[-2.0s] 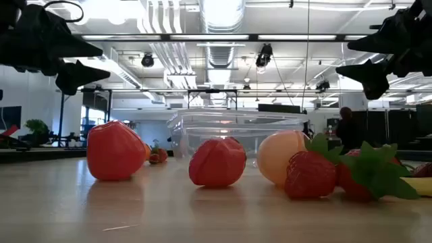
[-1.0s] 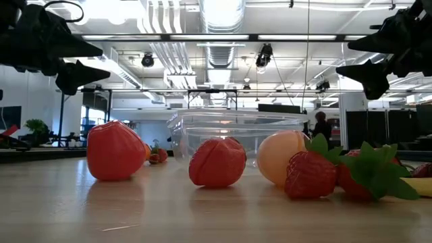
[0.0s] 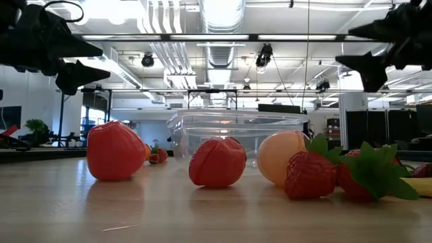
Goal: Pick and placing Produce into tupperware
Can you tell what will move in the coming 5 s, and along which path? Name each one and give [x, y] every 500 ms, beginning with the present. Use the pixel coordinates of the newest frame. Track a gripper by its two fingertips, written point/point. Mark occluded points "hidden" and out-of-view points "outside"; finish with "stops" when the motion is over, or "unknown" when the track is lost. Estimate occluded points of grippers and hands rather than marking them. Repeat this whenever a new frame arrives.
robot's left gripper: [108, 80]/[102, 62] [108, 80]/[102, 62] [112, 57]/[109, 28] [105, 46]/[105, 18] [111, 41]/[109, 11] [117, 60]/[126, 51] [114, 91]/[111, 87] [132, 79]/[132, 77] [140, 78]/[136, 79] [144, 105]/[139, 103] [157, 121]/[171, 117]
robot's right gripper: [347, 34]/[335, 58] [348, 3]/[339, 30] outside/[347, 10] outside [312, 24]/[326, 41] [299, 53]/[317, 63] [300, 94]/[317, 101] [297, 98]/[312, 104] [299, 96]/[314, 103] [300, 96]/[314, 103] [305, 100]/[320, 104]

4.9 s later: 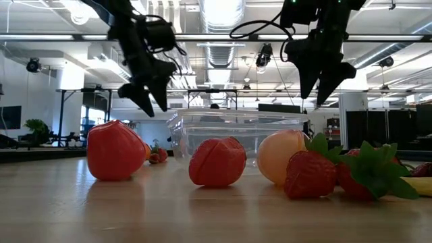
robot's left gripper: [154, 117]/[166, 112] [154, 139]/[171, 136] [155, 152]/[172, 151] [155, 159]/[169, 160] [161, 158]/[169, 158] [158, 159]/[165, 160] [155, 159]/[162, 160] [153, 157]/[165, 160] [150, 158]/[160, 160] [151, 158]/[156, 159] [189, 112]/[193, 109]

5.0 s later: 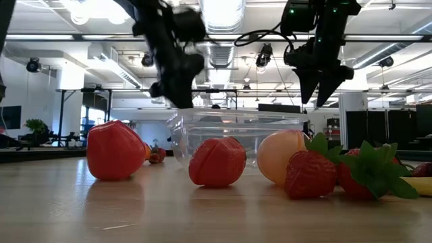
small red fruit: [188, 113] [216, 93] hidden hidden hidden hidden hidden hidden hidden hidden hidden
robot's left gripper: [189, 112]/[193, 109] [216, 98]/[219, 93] [201, 116]/[205, 109] [191, 109]/[196, 100] [173, 56]/[179, 46] [142, 48]/[144, 38] [130, 57]/[129, 49] [131, 58]/[130, 50] [132, 61]/[130, 54] [132, 63]/[131, 57] [133, 66]/[132, 60]
robot's right gripper: [305, 104]/[319, 106] [310, 86]/[322, 90] [321, 64]/[335, 71] [327, 64]/[333, 73] [358, 80]/[351, 91] [364, 89]/[356, 103] [359, 139]/[349, 140] [357, 161]/[351, 157] [360, 169]/[354, 165] [353, 177]/[349, 173] [365, 172]/[361, 171]

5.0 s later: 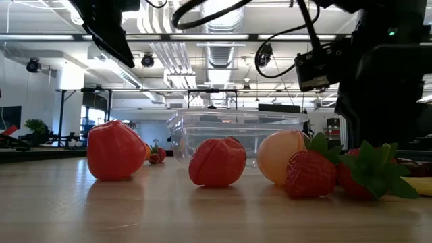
small pink fruit: hidden [311, 75] [254, 155] [258, 157] stops
robot's left gripper: [133, 66]/[132, 60] [135, 65]/[134, 59] [135, 68]/[134, 63] [132, 88]/[131, 84] [175, 114]/[180, 108] [179, 116]/[183, 108] [184, 124]/[198, 116] [190, 144]/[205, 139] [193, 151]/[209, 146] [191, 155]/[206, 152] [196, 154]/[209, 151]
robot's right gripper: [365, 172]/[361, 171] [298, 79]/[300, 84] [248, 91]/[257, 102] [252, 62]/[267, 73] [296, 66]/[309, 71] [326, 76]/[328, 82] [338, 89]/[348, 96] [337, 93]/[347, 98] stops

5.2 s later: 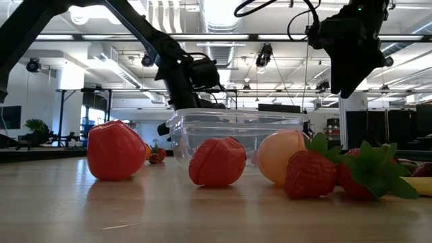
red fruit wedge: hidden hidden hidden hidden hidden hidden hidden [207, 76] [186, 92] hidden hidden
robot's left gripper: [198, 154]/[207, 151] [193, 156]/[202, 154] [192, 156]/[201, 155] [190, 155]/[203, 153] [187, 156]/[197, 155] [190, 156]/[196, 155] [205, 114]/[209, 111] [207, 75]/[209, 67] [195, 94]/[198, 85] [208, 80]/[215, 59] [184, 95]/[190, 74]
robot's right gripper: [334, 94]/[343, 98] [334, 94]/[343, 97] [334, 94]/[342, 97] [334, 94]/[342, 97] [333, 94]/[341, 97] [333, 94]/[341, 97] [334, 94]/[343, 98] [334, 93]/[351, 99] [331, 72]/[352, 81] [352, 53]/[364, 69] outside/[421, 106]

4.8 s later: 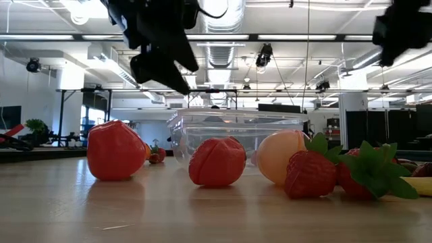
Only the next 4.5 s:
dark red berry: [405, 168] [405, 168] [405, 168] [405, 168] [400, 155] [375, 89] [299, 69] hidden hidden hidden
robot's left gripper: [188, 91]/[195, 70] [183, 95]/[190, 74] [169, 114]/[173, 98] [169, 113]/[172, 98] [169, 113]/[172, 98] [169, 113]/[172, 98] [165, 116]/[167, 103] [141, 86]/[142, 71] [124, 94]/[127, 71] [131, 98]/[126, 84]
robot's right gripper: [396, 34]/[387, 64] outside/[403, 126] [402, 150]/[383, 153] [411, 174]/[385, 170] [407, 181]/[389, 177] [407, 146]/[396, 146] [267, 50]/[271, 60] [252, 73]/[259, 85] [333, 50]/[325, 73] [428, 62]/[407, 84]

